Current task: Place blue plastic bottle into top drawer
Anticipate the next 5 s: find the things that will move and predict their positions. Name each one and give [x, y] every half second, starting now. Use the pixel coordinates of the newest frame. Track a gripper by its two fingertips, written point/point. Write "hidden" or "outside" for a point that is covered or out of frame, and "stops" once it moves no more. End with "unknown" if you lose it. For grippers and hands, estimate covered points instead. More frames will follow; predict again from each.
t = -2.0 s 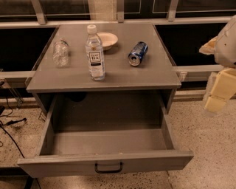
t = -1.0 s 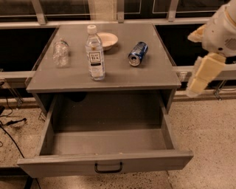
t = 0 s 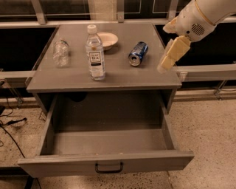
robot gripper: [160, 70]/[164, 29] [144, 69]/[150, 30] [139, 68]/[146, 31] [130, 67]/[137, 31] [122, 67]/[127, 32] [114, 67]/[118, 33] [106, 68]/[109, 34] [99, 67]/[101, 35] [93, 67]/[94, 36] [90, 67]/[92, 39] [89, 63]/[90, 45]

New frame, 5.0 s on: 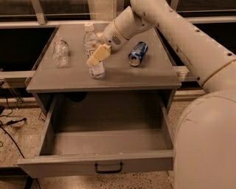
clear plastic tea bottle with white cap: [94, 52] [94, 52] [93, 51] [97, 47] [98, 50] [99, 57] [100, 63] [101, 75] [103, 87] [104, 96] [104, 98]
robot gripper: [89, 63]/[90, 45] [89, 62]/[90, 46] [89, 61]/[90, 47] [92, 59]/[93, 42] [92, 62]/[94, 45] [92, 68]/[94, 51] [92, 74]/[94, 57] [93, 86]/[96, 69] [93, 98]/[98, 81] [94, 106]/[99, 90] [95, 109]/[100, 93]

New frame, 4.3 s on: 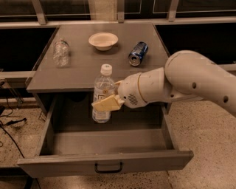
clear plastic tea bottle with white cap: [104, 95] [104, 98] [104, 100] [105, 102] [108, 104] [111, 107] [111, 113] [111, 118] [109, 118] [107, 116] [108, 119]
robot gripper: [94, 106]/[99, 89] [95, 108]/[99, 92] [96, 111]/[100, 95] [98, 113]/[101, 98] [102, 116]/[105, 100] [106, 119]/[107, 103] [107, 124]/[108, 108] [106, 129]/[107, 113] [105, 128]/[105, 113] [102, 126]/[103, 112] [103, 129]/[104, 115]

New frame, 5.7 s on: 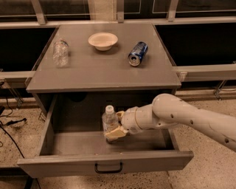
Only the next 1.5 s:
robot gripper: [106, 135]/[107, 121] [106, 135]/[107, 121] [106, 139]/[110, 117] [107, 145]/[116, 109]

